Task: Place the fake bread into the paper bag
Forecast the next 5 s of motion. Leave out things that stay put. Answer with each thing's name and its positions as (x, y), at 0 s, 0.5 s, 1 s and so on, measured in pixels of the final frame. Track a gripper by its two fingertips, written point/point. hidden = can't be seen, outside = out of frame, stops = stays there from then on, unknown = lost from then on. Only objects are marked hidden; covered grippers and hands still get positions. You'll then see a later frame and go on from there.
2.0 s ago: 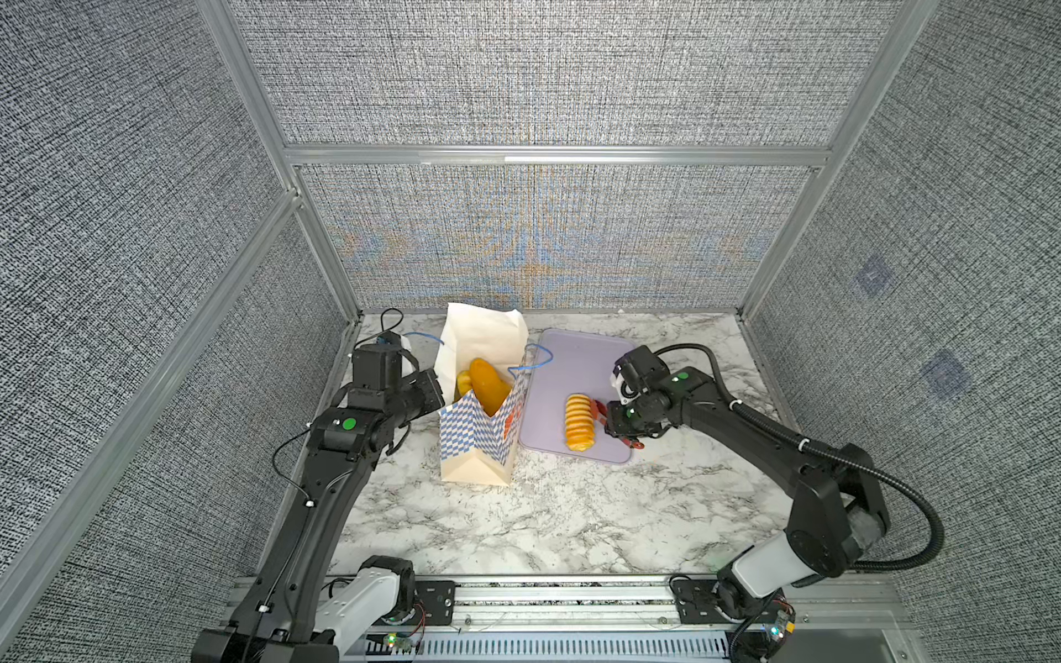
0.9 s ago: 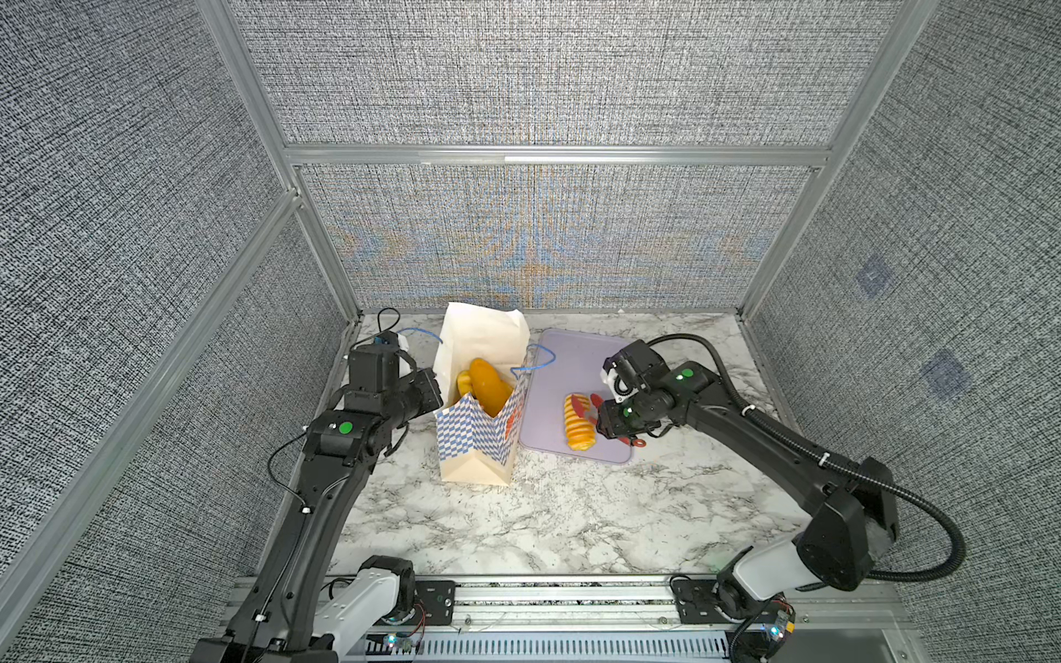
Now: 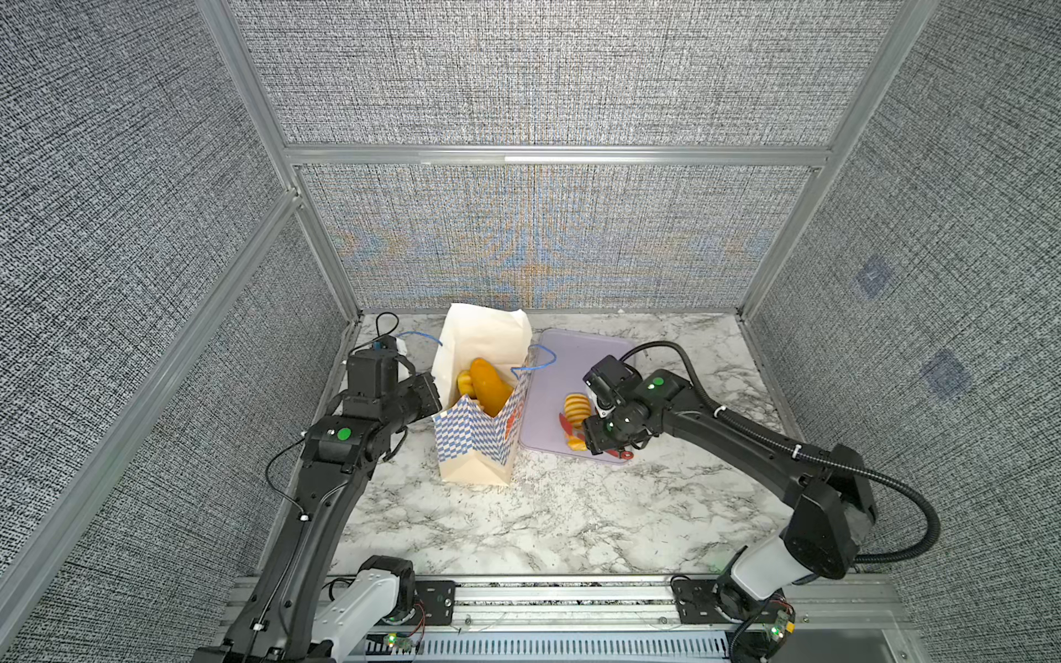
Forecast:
ridged yellow fake bread: (579, 421) (579, 421) (579, 421) (579, 419) (584, 403) (591, 377) (589, 344) (576, 315) (539, 296) (499, 304) (491, 326)
red tongs: (597, 434) (595, 437) (594, 439) (596, 438) (605, 425) (615, 403) (619, 375) (613, 350) (585, 334) (549, 338) (539, 354)
robot's right gripper: (588, 445)/(615, 437) (586, 448)/(612, 440) (586, 449)/(611, 441) (592, 447)/(611, 441) (599, 433)/(618, 428) (613, 410)/(631, 407) (617, 380)/(635, 379) (609, 358)/(626, 357) (584, 341)/(596, 341) (548, 346)/(560, 345) (529, 371)/(544, 366)

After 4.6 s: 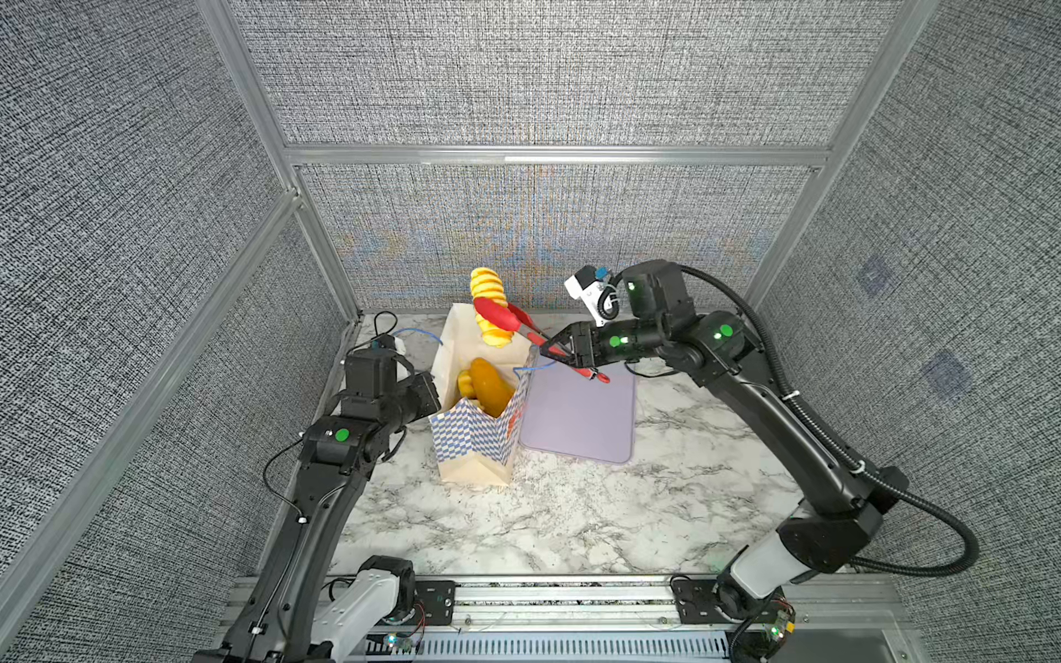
ridged yellow fake bread: (491, 307) (491, 331) (491, 355) (471, 369) (462, 375) stops
red tongs: (542, 340) (538, 358) (534, 376) (536, 375) (539, 366) (552, 353) (565, 351) (601, 345) (646, 355) (686, 371) (688, 382)
robot's left gripper: (432, 387)/(433, 386) (432, 388)/(433, 387) (432, 388)/(433, 387) (432, 388)/(433, 387) (431, 388)/(433, 387) (429, 388)/(433, 386) (418, 389)/(443, 379) (399, 380)/(443, 366) (361, 364)/(414, 350) (336, 402)/(383, 375) (357, 433)/(391, 401)
robot's right gripper: (541, 350)/(554, 348) (528, 376)/(544, 371) (529, 389)/(548, 380) (528, 388)/(551, 377) (529, 380)/(553, 369) (542, 365)/(566, 355) (556, 362)/(581, 354) (583, 355)/(608, 349) (643, 360)/(671, 357) (675, 377)/(702, 381) (673, 386)/(699, 390)

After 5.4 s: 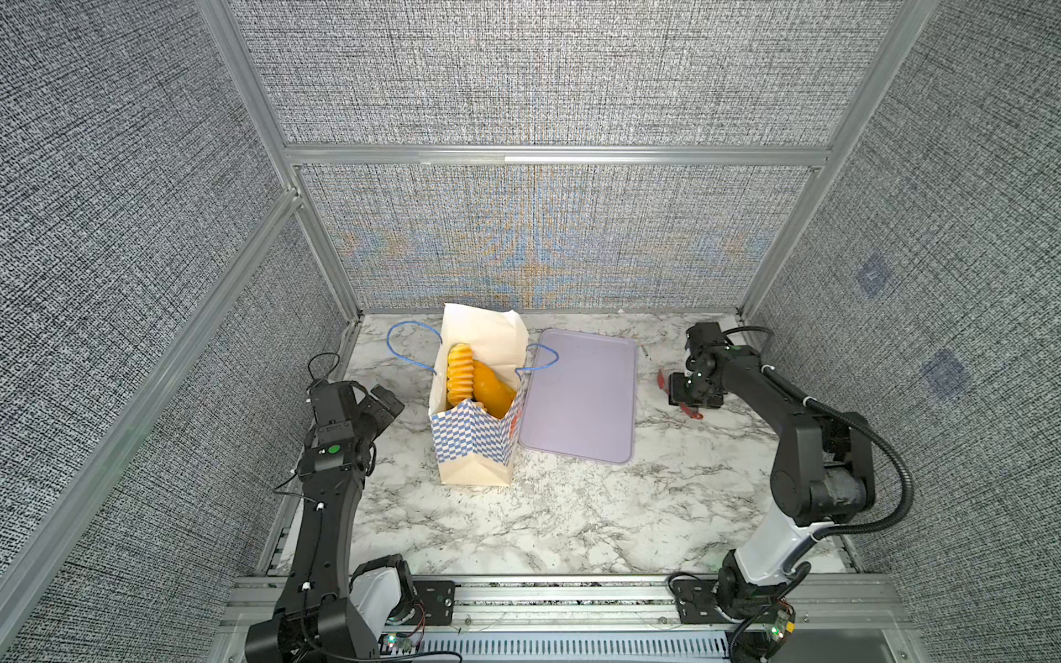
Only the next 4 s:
red tongs: (685, 393) (683, 416) stops
robot's left gripper: (360, 427)/(391, 394) (363, 422)/(393, 390) (365, 423)/(394, 391) (350, 407)/(382, 375) (341, 397)/(378, 376) (353, 424)/(392, 405) (381, 409)/(421, 401) stops
robot's right gripper: (671, 400)/(696, 402) (670, 425)/(695, 427) (669, 429)/(700, 433) (674, 412)/(708, 418) (706, 363)/(746, 373) (693, 395)/(736, 402) (672, 413)/(712, 415) (670, 400)/(710, 402) (669, 401)/(709, 402)

